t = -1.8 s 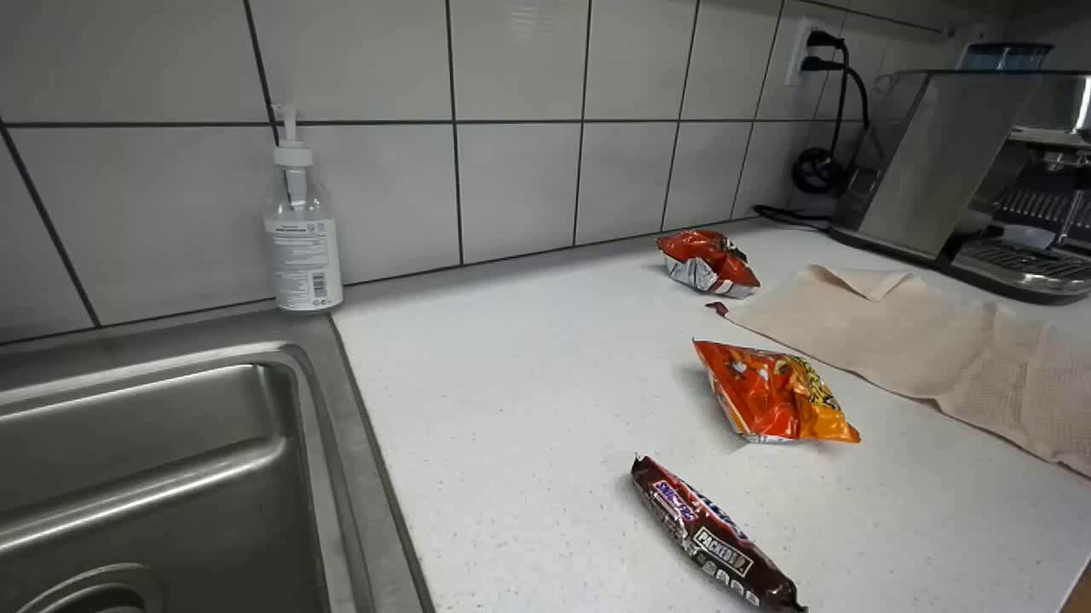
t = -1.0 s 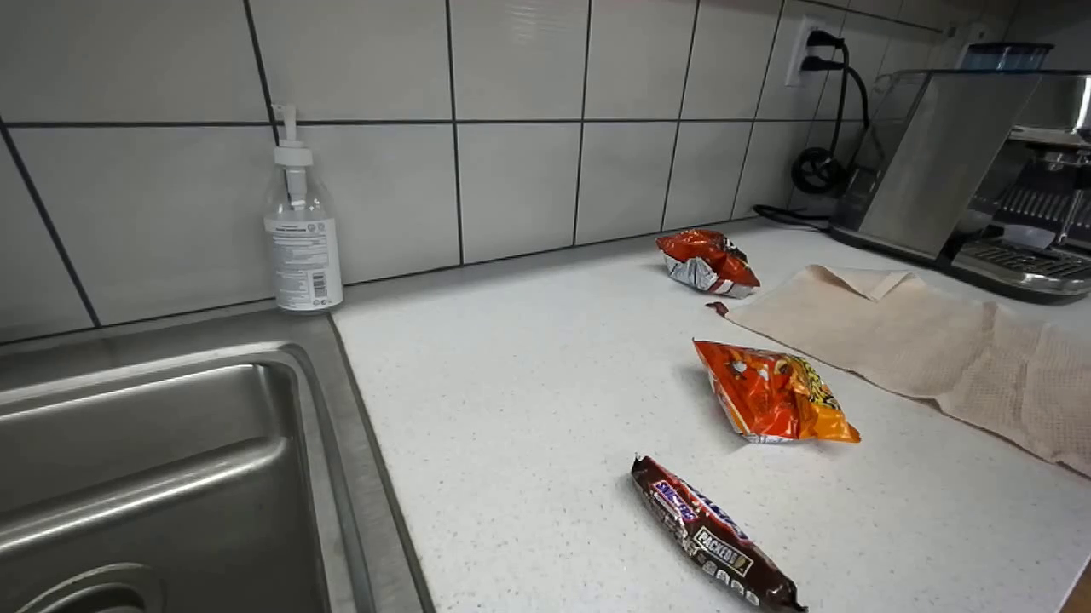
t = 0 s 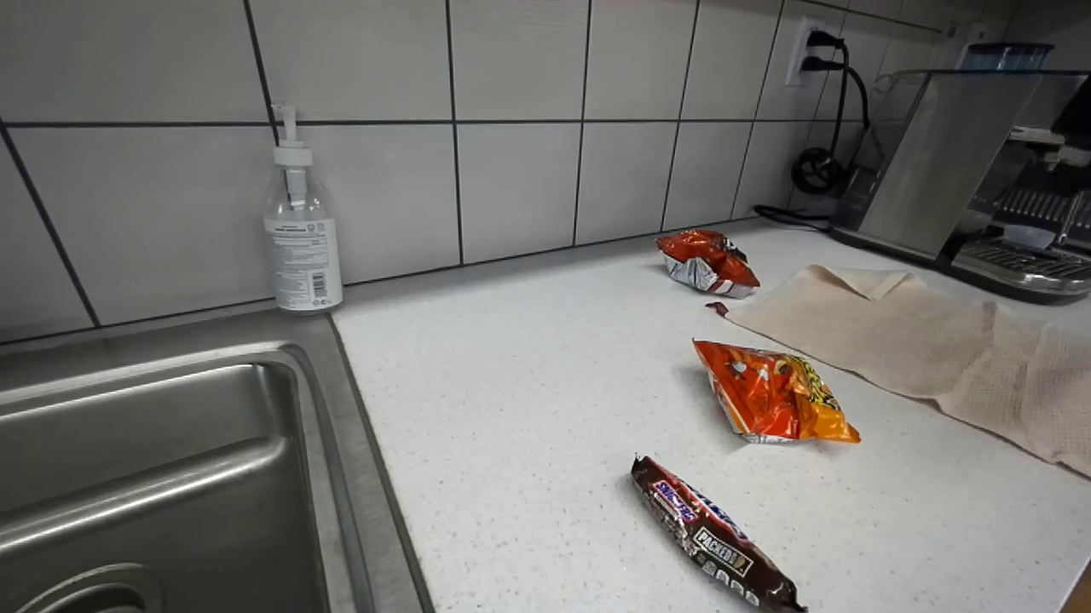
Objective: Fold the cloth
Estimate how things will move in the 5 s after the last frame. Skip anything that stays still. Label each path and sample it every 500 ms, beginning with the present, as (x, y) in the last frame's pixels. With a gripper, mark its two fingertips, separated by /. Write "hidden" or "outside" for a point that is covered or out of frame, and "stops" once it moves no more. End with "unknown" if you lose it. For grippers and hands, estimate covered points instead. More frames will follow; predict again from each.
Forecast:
gripper: outside/(1061, 194) (1046, 215)/(970, 222) (1023, 222)/(949, 229) (1023, 223)/(949, 231) (995, 239)/(920, 238) (956, 260)/(887, 250) (940, 275)/(874, 263) (931, 277)/(867, 266) (918, 276)/(856, 264) (916, 280)/(854, 268) (914, 284)/(852, 273)

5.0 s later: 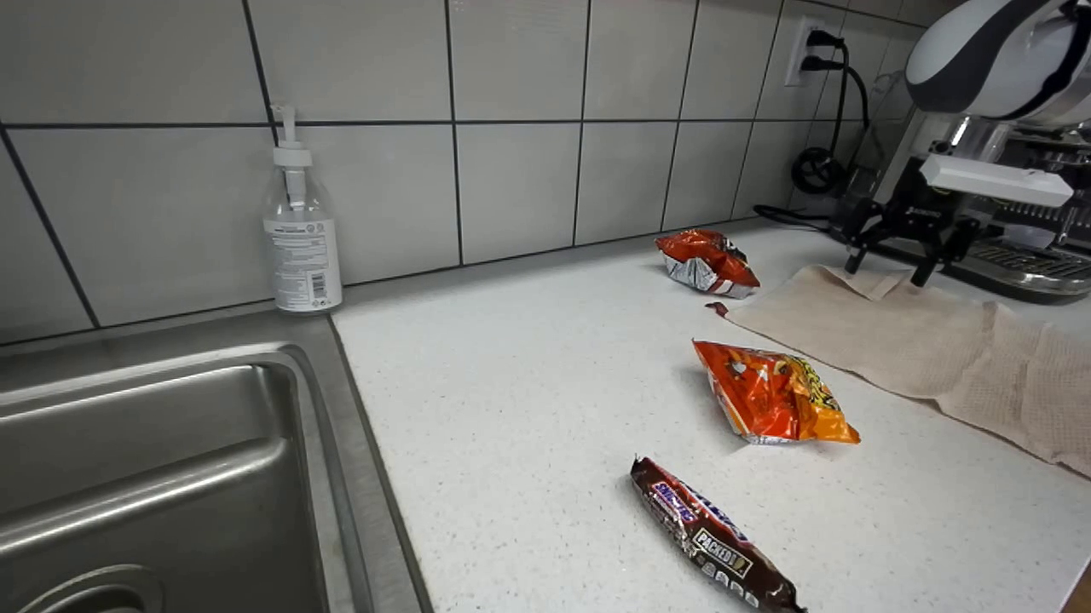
gripper: (914, 284)/(852, 273) (912, 282)/(851, 270) (910, 285)/(849, 274) (890, 290)/(859, 284) (874, 287)/(872, 287) (877, 275)/(875, 274) (884, 259)/(882, 259) (893, 245)/(892, 245) (912, 239)/(910, 239) (935, 234)/(933, 233) (960, 230)/(958, 229)

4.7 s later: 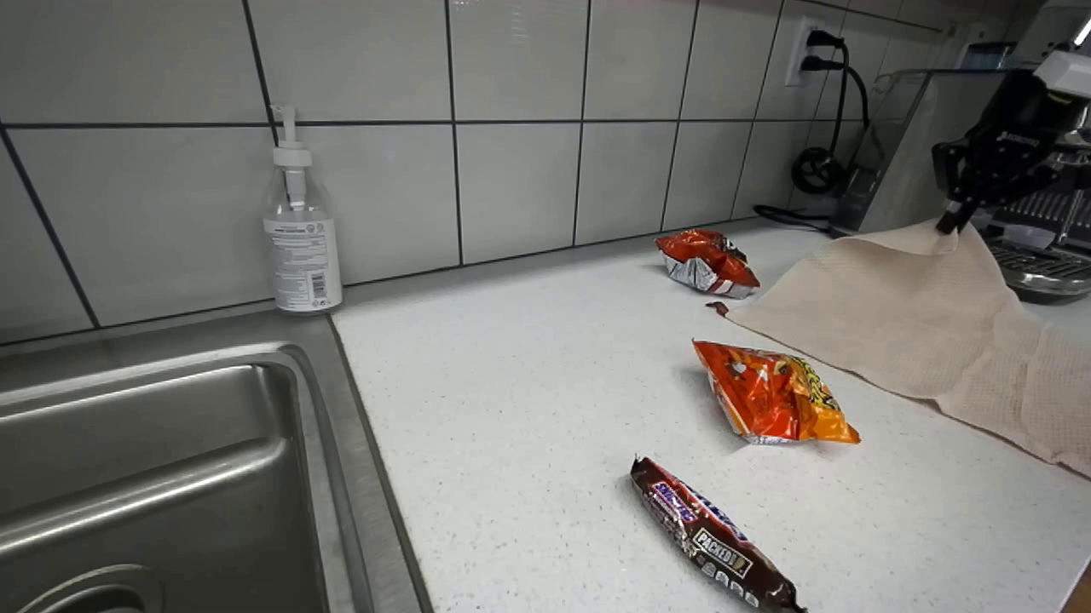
beige cloth: (955, 334) (961, 336) (967, 339) (974, 341) (982, 342) (990, 347) (997, 356) (1001, 369) (1003, 375) stops
gripper: (947, 233)/(945, 232) (972, 229)/(970, 228) (1000, 237)/(997, 236) (1041, 248)/(1038, 247) (1058, 252)/(1055, 252) outside/(1089, 270) outside outside outside outside outside

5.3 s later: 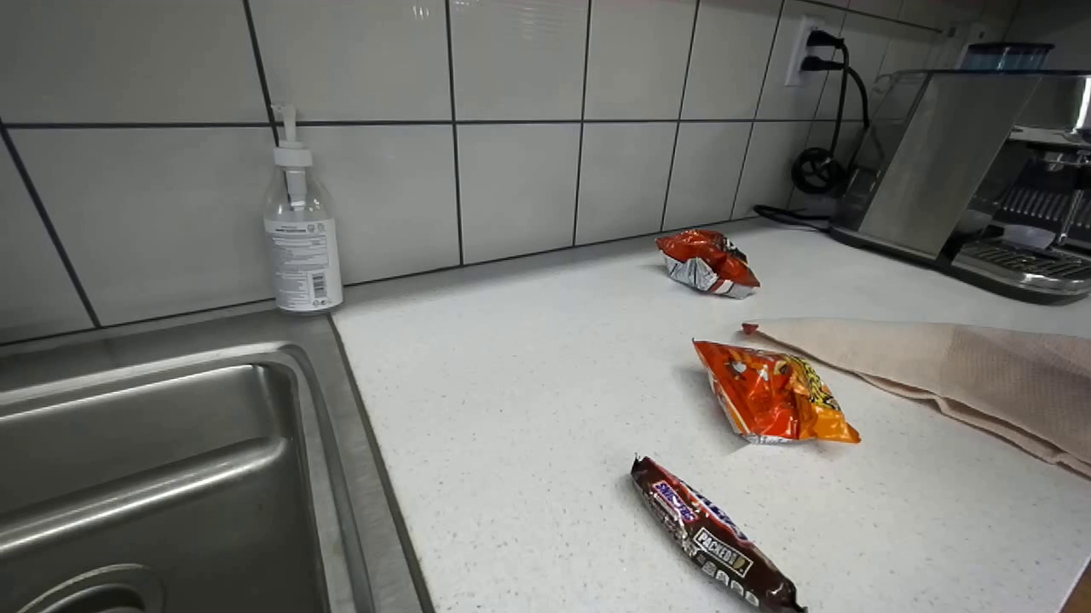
gripper: outside outside outside outside outside outside/(1083, 317) outside/(1082, 320) outside/(1084, 322) outside outside outside/(1079, 334)

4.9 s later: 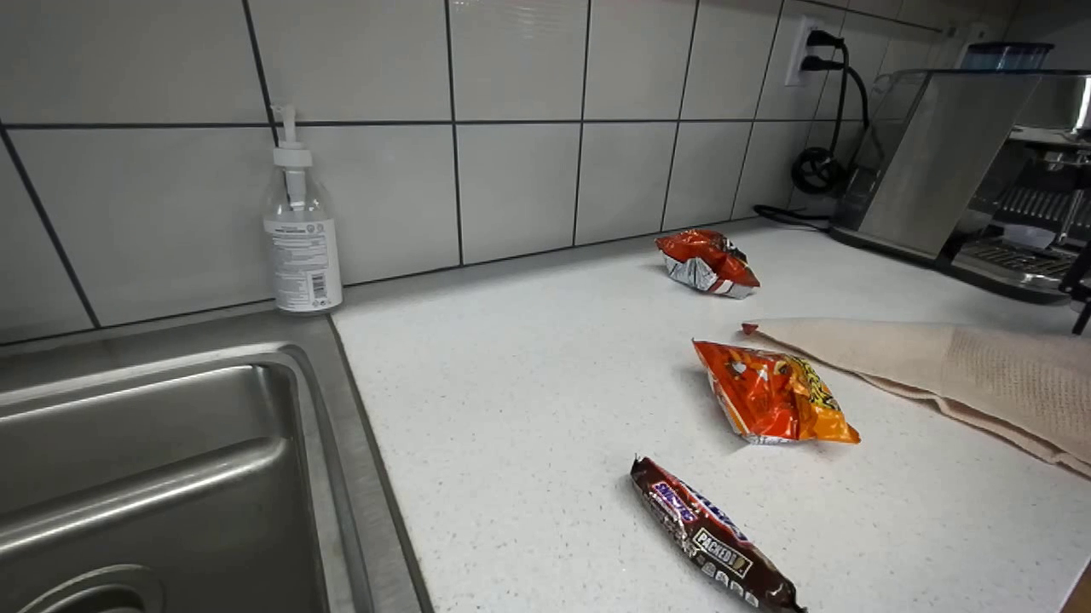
beige cloth: (1004, 380) (1004, 380) (1004, 380) (1004, 378) (1004, 377) (1005, 376) (1006, 375) (1010, 369) (1012, 365) stops
gripper: outside/(1082, 334) outside/(1061, 336) outside/(1055, 337) outside/(1071, 347) outside outside outside outside outside outside outside/(1085, 287)

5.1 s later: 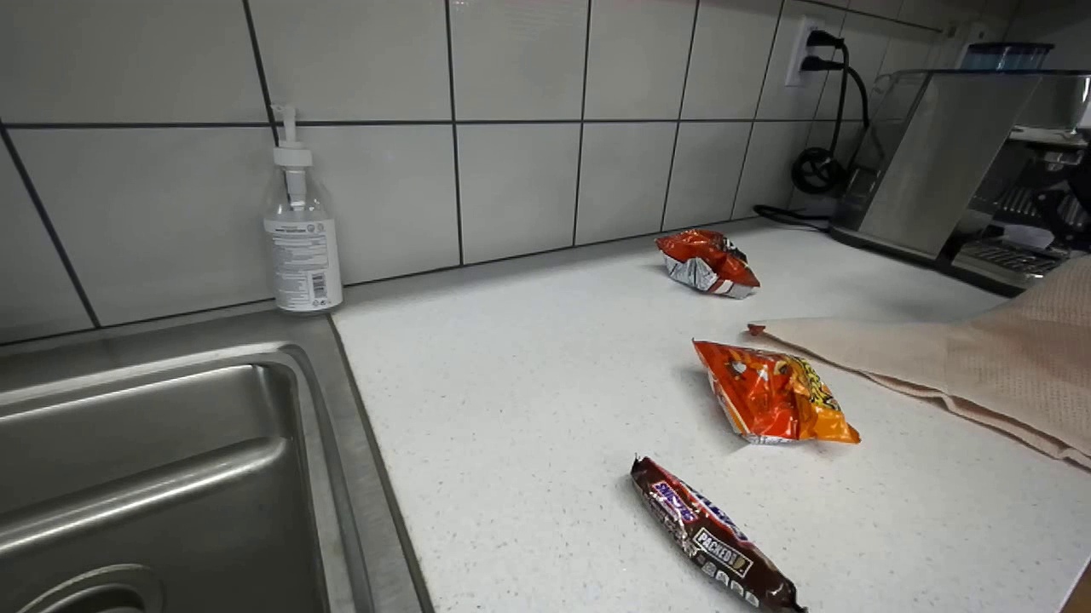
beige cloth: (1014, 358) (1014, 352) (1012, 347) (1006, 343) (1002, 337) (997, 333) (988, 335) (975, 342) (967, 347) (958, 352) (946, 360)
gripper: (1087, 287)/(1081, 286) (1063, 272)/(1056, 271) (1043, 252)/(1037, 251) (1021, 243)/(1015, 242) (1013, 227)/(1007, 226) (1004, 212)/(998, 211) (986, 218)/(980, 218) (980, 233)/(974, 233) (972, 238)/(966, 237) (955, 253)/(949, 252) (926, 264)/(920, 263)

